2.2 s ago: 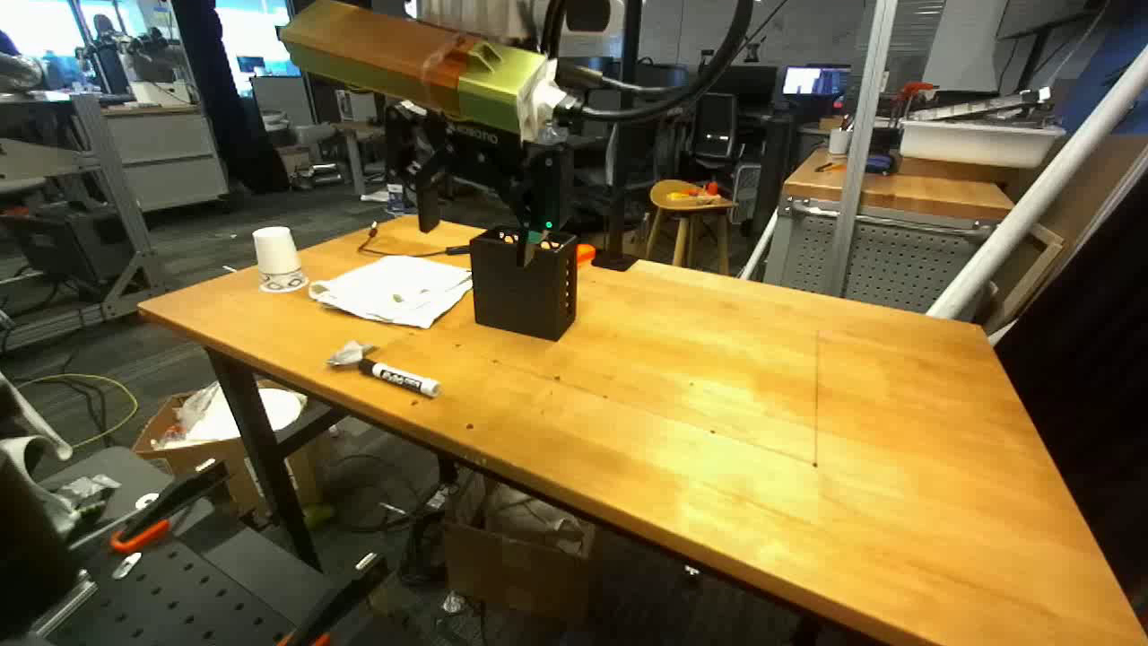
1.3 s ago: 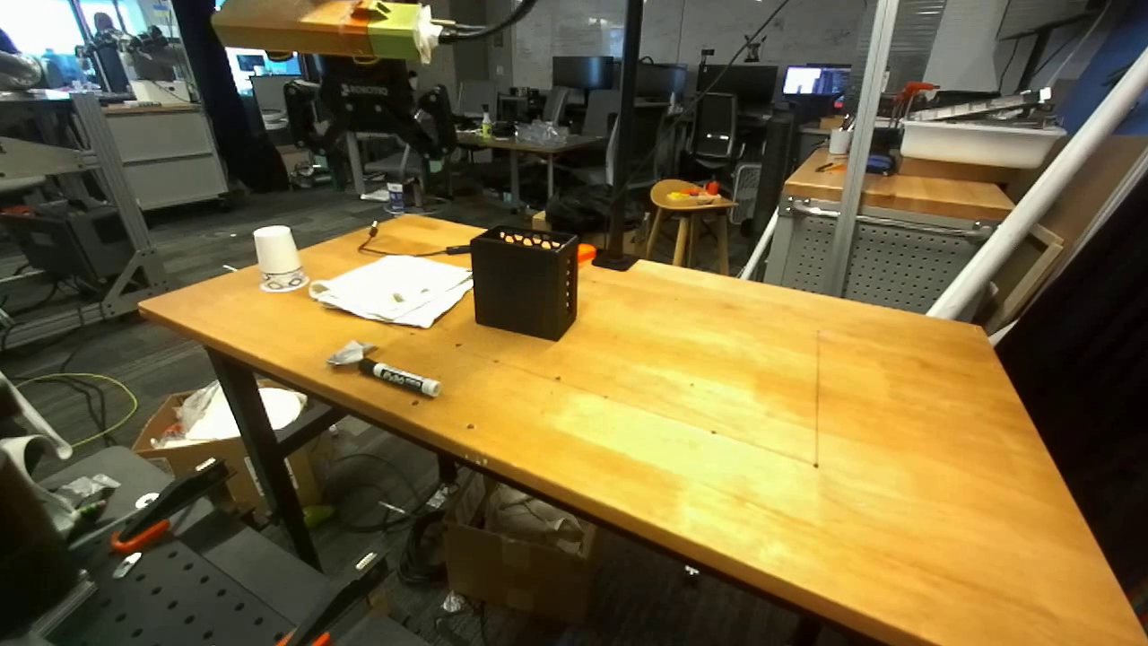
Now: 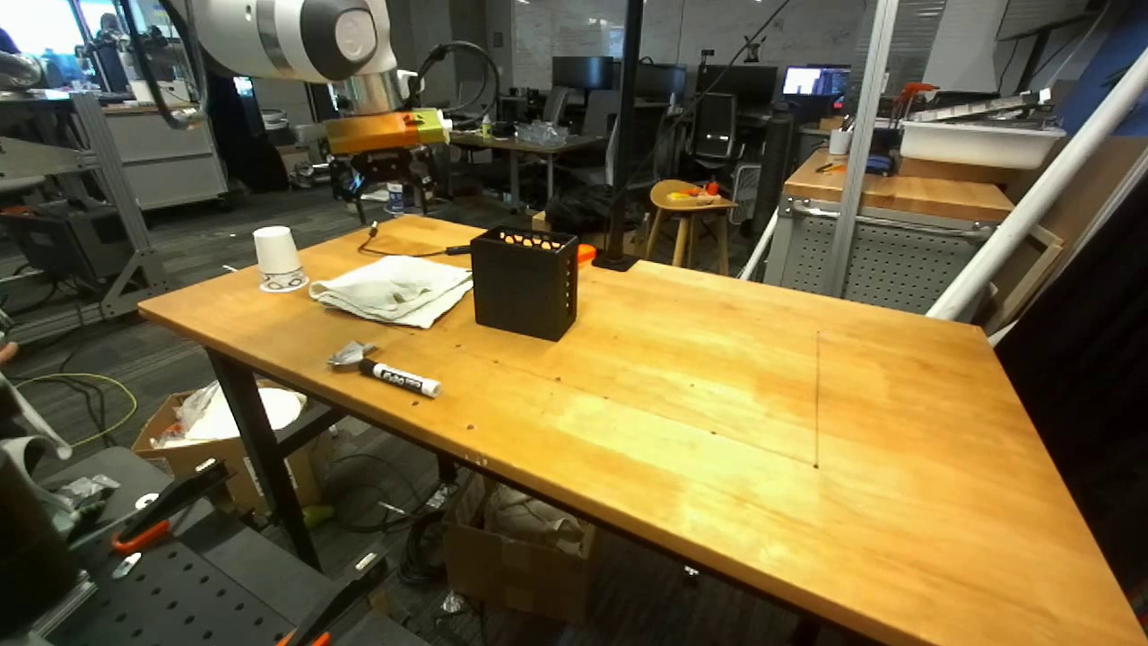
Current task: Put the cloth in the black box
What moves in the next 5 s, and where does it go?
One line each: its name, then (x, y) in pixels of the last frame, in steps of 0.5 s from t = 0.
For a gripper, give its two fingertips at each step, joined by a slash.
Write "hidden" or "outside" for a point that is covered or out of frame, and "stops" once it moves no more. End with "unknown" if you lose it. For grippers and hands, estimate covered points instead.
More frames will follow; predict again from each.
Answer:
white cloth: (395, 289) (395, 289) (398, 296) (402, 303) (417, 270) (466, 202) (504, 188) (516, 221) (524, 239) (522, 246) (515, 256)
gripper: (423, 212)/(367, 222) (431, 279)/(379, 285) (417, 305)/(376, 307) (407, 302)/(395, 302) (420, 270)/(412, 270) (462, 183)/(453, 183) (518, 156)/(509, 156) (523, 216)/(515, 216) (548, 234)/(540, 234) (528, 272)/(521, 272) (519, 290)/(511, 289)

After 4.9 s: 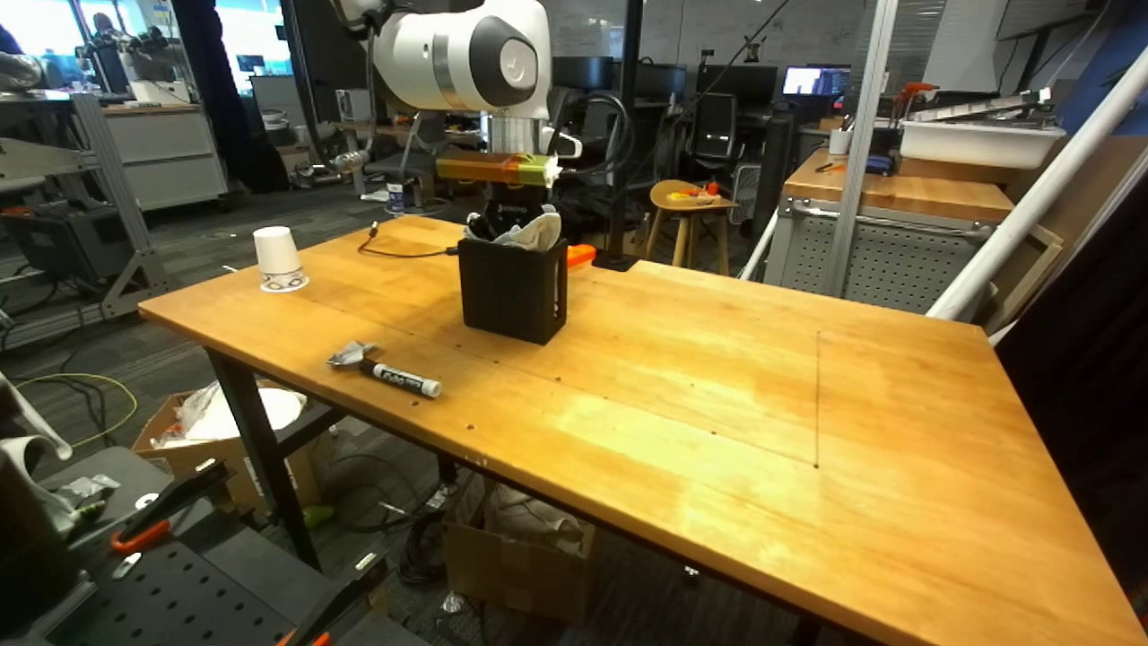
gripper: (519, 290)/(511, 289) (543, 273)/(525, 270) (564, 210)/(523, 206) (532, 219)/(528, 219) (513, 216)/(513, 216) (511, 231)/(510, 232) (529, 259)/(529, 259) (527, 285)/(526, 285) (524, 281)/(524, 281) (554, 214)/(553, 214) (572, 216)/(572, 216)

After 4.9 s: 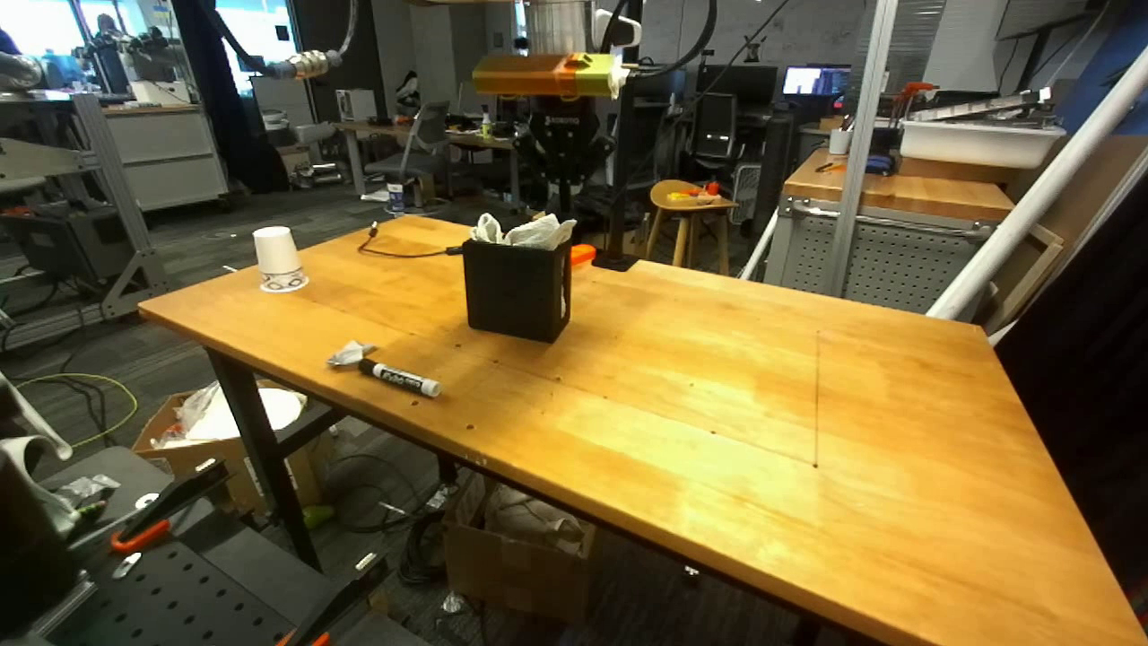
white cloth: (520, 253) (518, 253) (517, 253) (517, 253) (518, 256) (516, 266) (510, 275) stops
gripper: (570, 213)/(570, 213) (573, 232)/(573, 232) (561, 227)/(561, 227) (537, 241)/(537, 241) (525, 252)/(524, 252) (513, 274)/(513, 274) (503, 290)/(502, 290) (497, 298)/(497, 298) (515, 265)/(515, 265) (525, 243)/(524, 243) (521, 241)/(520, 241)

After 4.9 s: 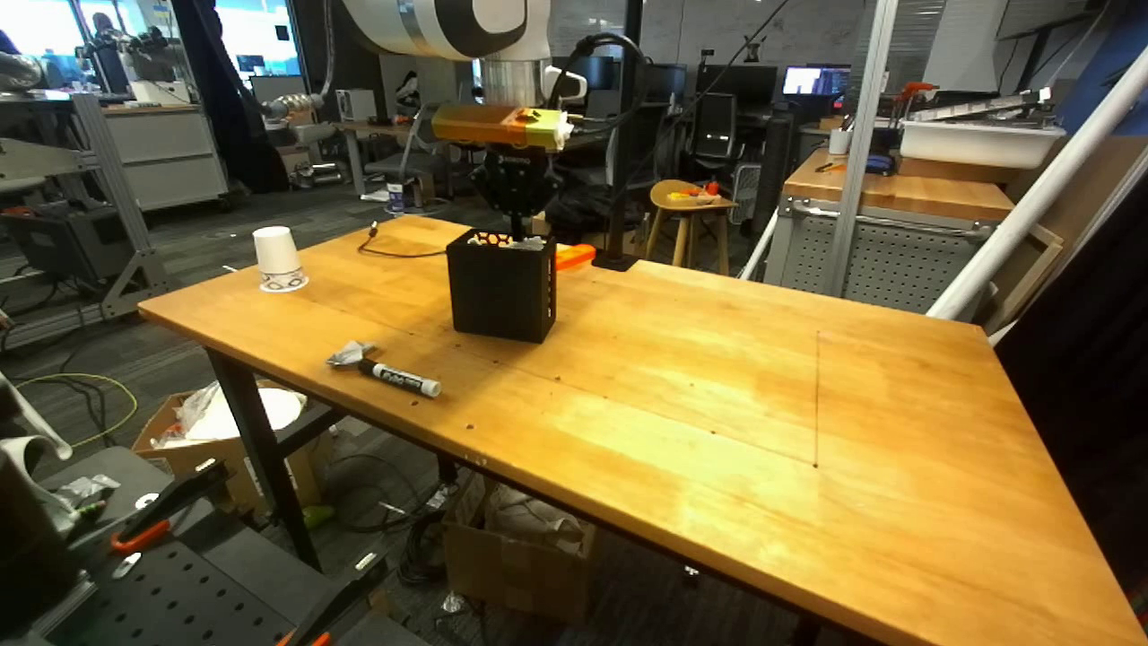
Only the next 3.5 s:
gripper: (521, 241)/(521, 241) (516, 255)/(516, 255) (512, 274)/(511, 274) (503, 289)/(503, 289) (503, 283)/(503, 283) (516, 233)/(515, 233) (511, 185)/(497, 183) (510, 186)/(493, 183)

